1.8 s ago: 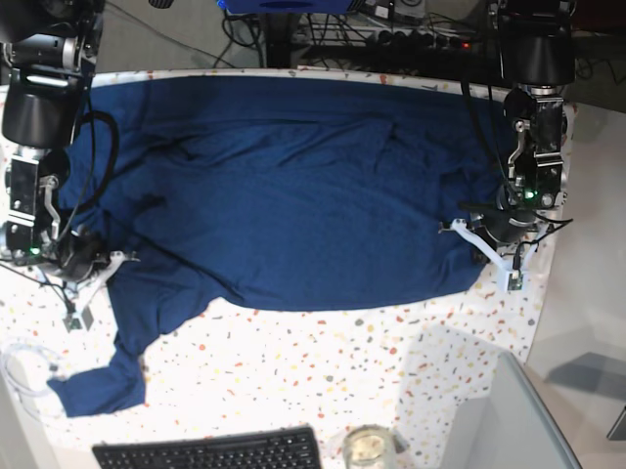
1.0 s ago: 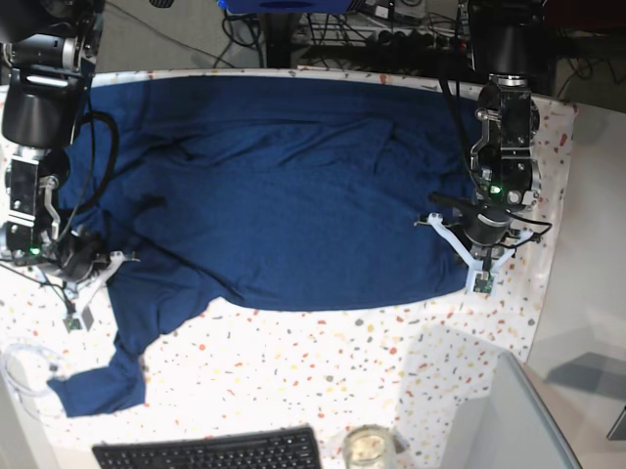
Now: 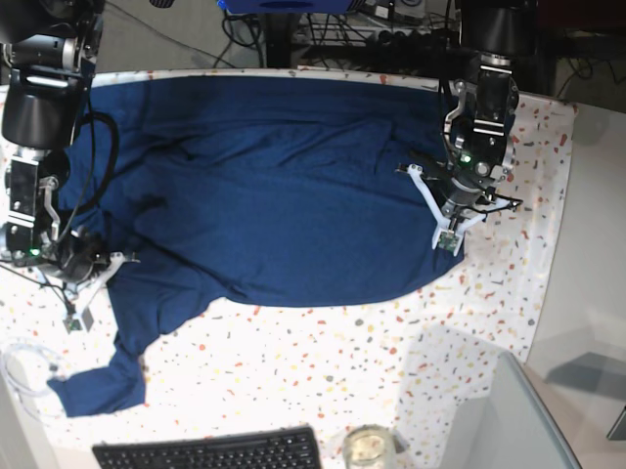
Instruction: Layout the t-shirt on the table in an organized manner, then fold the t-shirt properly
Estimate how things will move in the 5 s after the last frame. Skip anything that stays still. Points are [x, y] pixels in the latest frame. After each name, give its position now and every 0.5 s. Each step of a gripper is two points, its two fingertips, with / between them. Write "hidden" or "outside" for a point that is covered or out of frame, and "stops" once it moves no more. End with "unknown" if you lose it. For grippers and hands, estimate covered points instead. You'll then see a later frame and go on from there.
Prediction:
dark blue t-shirt: [265, 198] [266, 198] [268, 198] [268, 198] [268, 198] [270, 199] [275, 204] [275, 210] [272, 206] [269, 199] [267, 192]
robot's left gripper: [441, 212]/[439, 211] [502, 241]/[457, 232] [526, 264]/[483, 265] [502, 256]/[460, 254] [500, 250]/[459, 251] [472, 251]/[470, 251] [481, 306]/[479, 306] [483, 320]/[481, 320] [482, 304]/[480, 304] [476, 268]/[474, 268] [473, 256]/[472, 256]
robot's right gripper: [108, 285]/[108, 285] [109, 285]/[108, 285] [110, 284]/[110, 284] [110, 284]/[109, 284] [110, 284]/[109, 284] [111, 285]/[110, 285] [106, 311]/[105, 311] [100, 337]/[99, 336] [95, 324]/[94, 324] [102, 282]/[101, 282] [98, 252]/[97, 253]

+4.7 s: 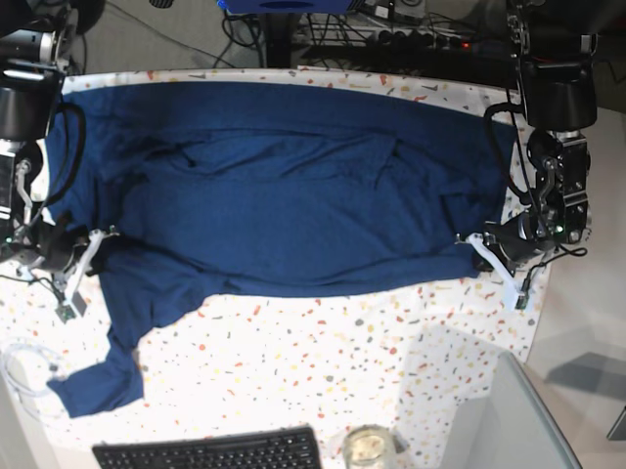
dark blue t-shirt: [268, 197] [266, 188] [264, 178] [265, 179] [265, 171] [265, 168] [265, 166] stops
robot's left gripper: [475, 264]/[474, 264] [471, 244]/[470, 244] [495, 247]/[493, 247] [495, 261]/[494, 261] [494, 242]/[492, 242] [492, 230]/[491, 230] [492, 223]/[490, 223] [484, 208]/[482, 208] [483, 199]/[482, 198] [499, 203]/[497, 203] [490, 193]/[488, 192]
robot's right gripper: [100, 273]/[99, 273] [96, 246]/[95, 246] [95, 240]/[94, 241] [67, 246]/[66, 247] [68, 215]/[67, 215] [72, 189]/[71, 189] [79, 181]/[78, 181] [58, 176]/[57, 176] [58, 176]/[58, 176] [67, 177]/[66, 177] [87, 145]/[86, 145]

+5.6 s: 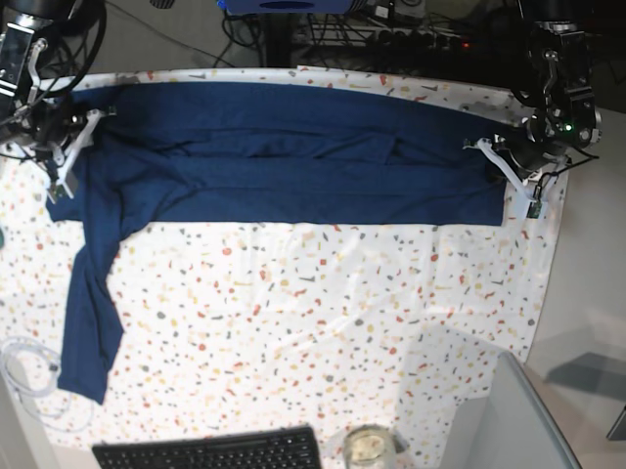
robot's left gripper: [487, 178]/[486, 178] [559, 216]/[504, 217] [549, 181]/[540, 182] [536, 167]/[536, 167] [537, 166]/[537, 166] [538, 173]/[538, 173] stops
robot's right gripper: [96, 146]/[81, 149] [55, 231]/[23, 237] [93, 319]/[64, 314] [101, 300]/[92, 300] [96, 295]/[95, 295] [104, 290]/[104, 290] [138, 253]/[112, 259] [114, 334]/[84, 326] [110, 300]/[82, 291] [90, 326]/[89, 325] [82, 370]/[81, 370]

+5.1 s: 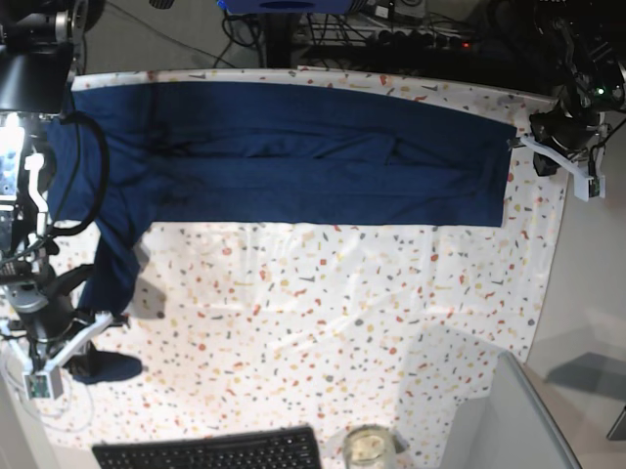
robot's left gripper: [537, 172]/[537, 172] [538, 172]/[537, 172] [538, 174]/[538, 174] [570, 172]/[570, 172] [585, 154]/[585, 154] [584, 141]/[583, 141] [583, 141]/[583, 141] [580, 106]/[579, 106] [586, 99]/[586, 99] [594, 96]/[594, 96] [587, 87]/[587, 87]
robot's right gripper: [81, 375]/[80, 375] [88, 344]/[87, 344] [132, 287]/[130, 288] [188, 248]/[186, 248] [286, 214]/[284, 215] [343, 184]/[342, 185] [347, 178]/[345, 179] [358, 166]/[328, 192] [407, 174]/[376, 202] [393, 178]/[380, 189] [413, 185]/[411, 185]

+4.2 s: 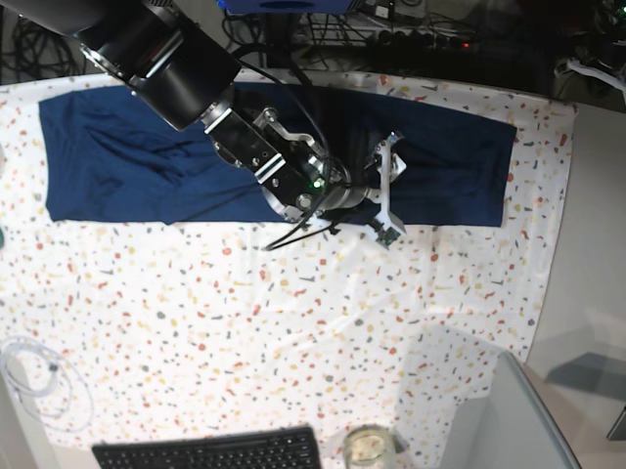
robot's left gripper: [594, 96]/[594, 96] [588, 85]/[588, 85] [587, 90]/[587, 91] [588, 93]/[587, 93] [587, 96]/[587, 96] [573, 116]/[572, 116] [571, 117]/[571, 118] [571, 117]/[571, 117] [571, 117]/[571, 117] [574, 124]/[574, 124] [557, 171]/[512, 178]
robot's right gripper: [396, 180]/[365, 205] [387, 184]/[386, 185] [432, 201]/[431, 202] [443, 189]/[442, 190] [340, 270]/[306, 287] [181, 243]/[155, 240] [167, 233]/[158, 232] [162, 221]/[162, 221] [161, 222]/[161, 222] [161, 212]/[161, 212] [146, 217]/[146, 217]

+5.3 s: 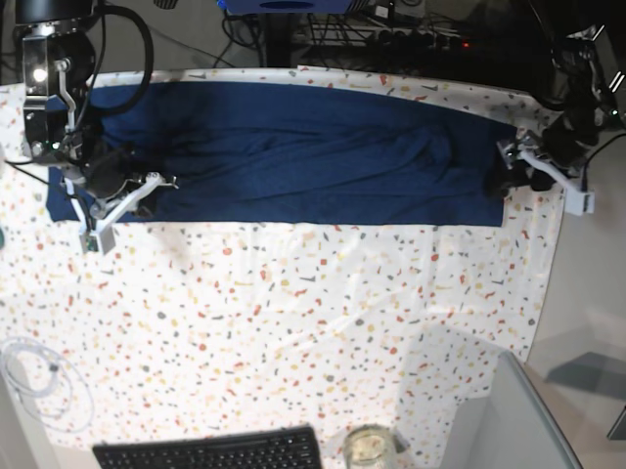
dark blue t-shirt: [276, 154] [274, 154] [271, 154] [264, 154] [230, 154] [211, 154] [205, 154] stops
robot's left gripper: [530, 188]/[488, 193] [506, 187]/[465, 188] [478, 183]/[474, 183] [463, 186]/[459, 185] [348, 180]/[343, 179] [277, 165]/[272, 163] [263, 186]/[258, 184] [244, 178]/[239, 176] [244, 178]/[239, 176] [247, 182]/[234, 176] [205, 183]/[178, 162]
robot's right gripper: [148, 218]/[147, 218] [147, 218]/[146, 218] [146, 218]/[146, 218] [140, 219]/[139, 218] [88, 223]/[88, 222] [79, 217]/[78, 217] stops

